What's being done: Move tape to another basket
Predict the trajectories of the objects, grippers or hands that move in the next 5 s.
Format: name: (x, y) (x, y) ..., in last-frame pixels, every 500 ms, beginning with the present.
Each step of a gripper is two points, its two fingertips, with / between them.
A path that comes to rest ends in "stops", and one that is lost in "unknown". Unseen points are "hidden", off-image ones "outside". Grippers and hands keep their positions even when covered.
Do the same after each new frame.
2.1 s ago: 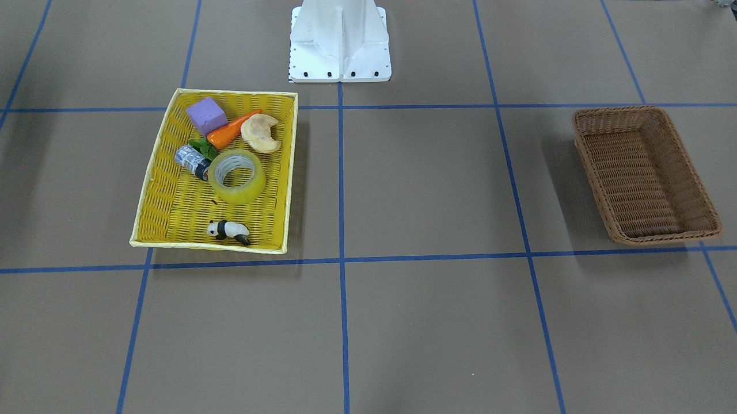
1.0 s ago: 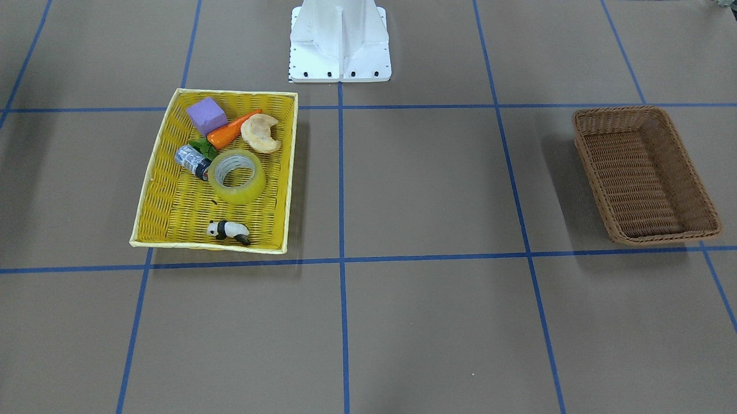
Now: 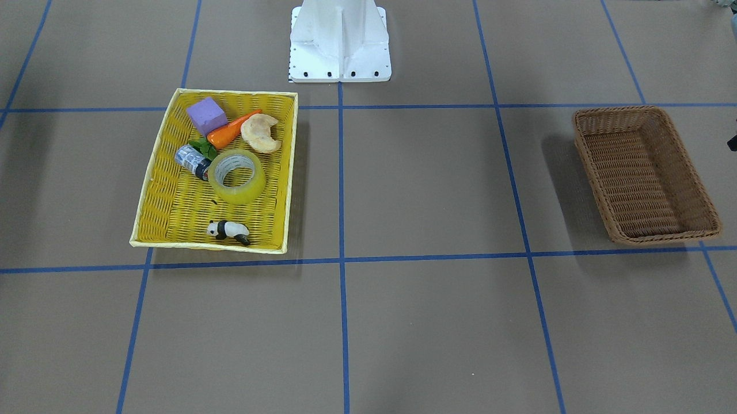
robot's left gripper: outside/(733, 149) outside outside/(728, 176) outside/(716, 173) stops
robot's right gripper: outside outside outside outside outside (93, 149)/(43, 164) (198, 150)/(155, 167) (223, 168)/(184, 187) (228, 170)/(193, 188) (229, 171)/(194, 189) (227, 175)/(201, 188)

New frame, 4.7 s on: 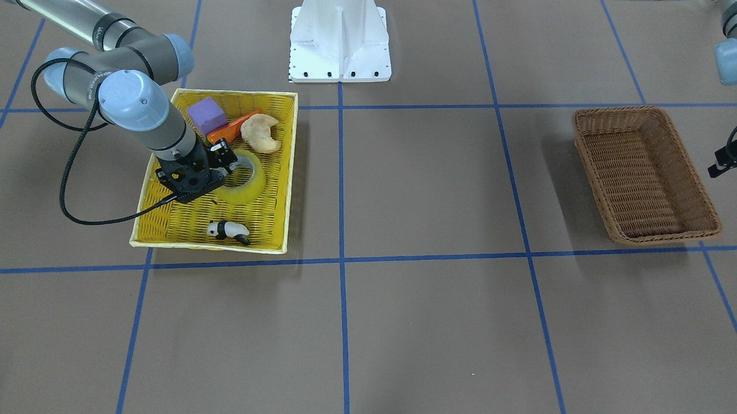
yellow tape roll: (236, 176) (229, 171) (223, 165) (224, 156) (256, 132) (285, 113) (313, 98) (339, 89) (362, 83) (374, 79) (380, 71)
robot's left gripper: outside/(713, 173) outside/(713, 172) outside/(713, 172) outside/(704, 169) (704, 170)/(672, 161) (629, 168)/(602, 157) (591, 171)/(562, 148) (520, 157)/(496, 137) (470, 126)/(458, 107) (435, 90)/(431, 66) (422, 74)/(419, 47)
robot's right gripper: (229, 172)/(196, 188) (221, 178)/(208, 185) (216, 178)/(208, 182) (200, 166)/(191, 170) (235, 144)/(227, 148) (268, 118)/(260, 123) (305, 106)/(298, 112) (339, 96)/(333, 103) (355, 92)/(350, 98) (366, 91)/(363, 98) (373, 79)/(370, 86)

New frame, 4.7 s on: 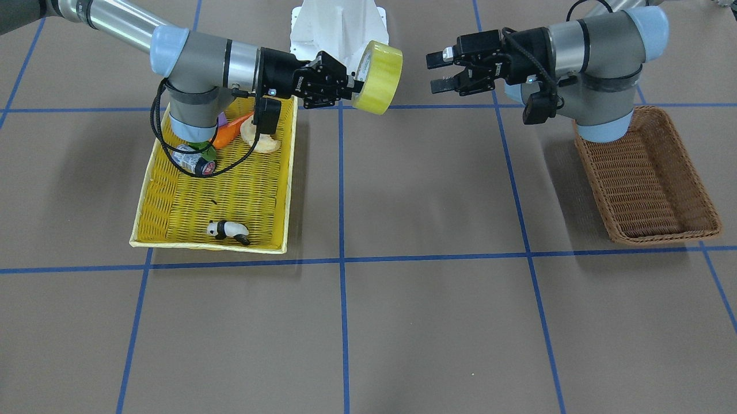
yellow tape roll: (378, 77) (381, 67) (385, 56) (389, 48) (391, 47) (393, 45) (396, 44) (417, 57) (477, 102) (540, 146) (628, 194)
robot's left gripper: (426, 81)/(423, 56) (418, 69)/(416, 41) (408, 60)/(410, 29) (397, 53)/(401, 22) (394, 43)/(400, 16) (394, 38)/(399, 16) (394, 32)/(396, 24) (402, 33)/(404, 25) (461, 72)/(465, 65) (536, 137)/(538, 131) (615, 188)/(612, 184)
robot's right gripper: (371, 86)/(368, 92) (374, 76)/(371, 83) (375, 68)/(372, 75) (383, 60)/(381, 67) (384, 60)/(382, 66) (384, 59)/(382, 66) (384, 56)/(382, 65) (373, 46)/(367, 73) (332, 84)/(326, 118) (262, 144)/(244, 177) (176, 187)/(149, 213)

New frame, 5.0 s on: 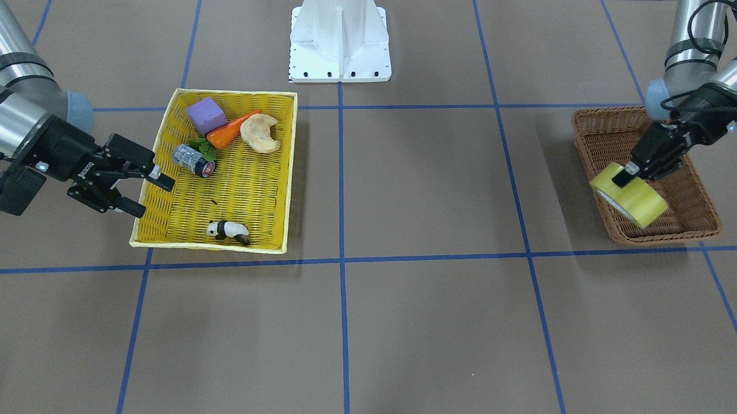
yellow tape roll: (629, 194) (664, 201) (697, 208) (700, 208) (700, 206) (670, 192) (651, 182) (646, 179) (643, 179) stops
robot's left gripper: (616, 188)/(613, 184) (669, 201)/(664, 198) (685, 206)/(680, 204) (700, 213)/(693, 212) (688, 205)/(680, 206) (655, 190)/(647, 191) (635, 183)/(626, 184) (628, 180)/(620, 181) (625, 180)/(616, 181) (641, 173)/(609, 173) (697, 144)/(655, 139)
robot's right gripper: (175, 188)/(148, 213) (137, 210)/(103, 231) (97, 234)/(52, 253) (116, 202)/(67, 216) (151, 181)/(102, 192) (135, 178)/(85, 189) (88, 178)/(36, 186) (70, 180)/(17, 188) (70, 183)/(18, 191) (70, 183)/(18, 191) (22, 175)/outside

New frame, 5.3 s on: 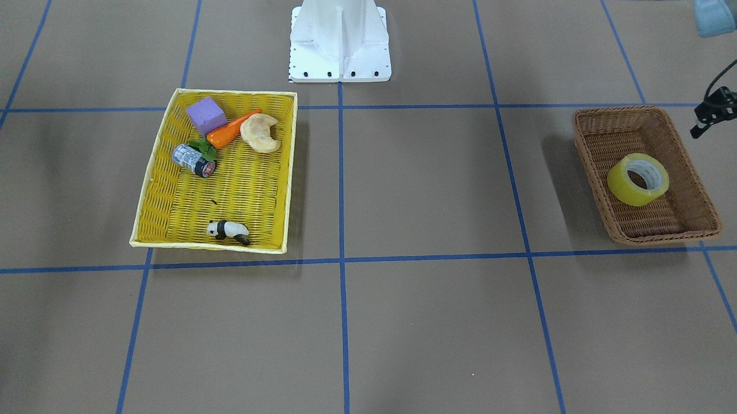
robot's left gripper: outside/(697, 136) outside outside outside outside outside outside outside outside outside outside

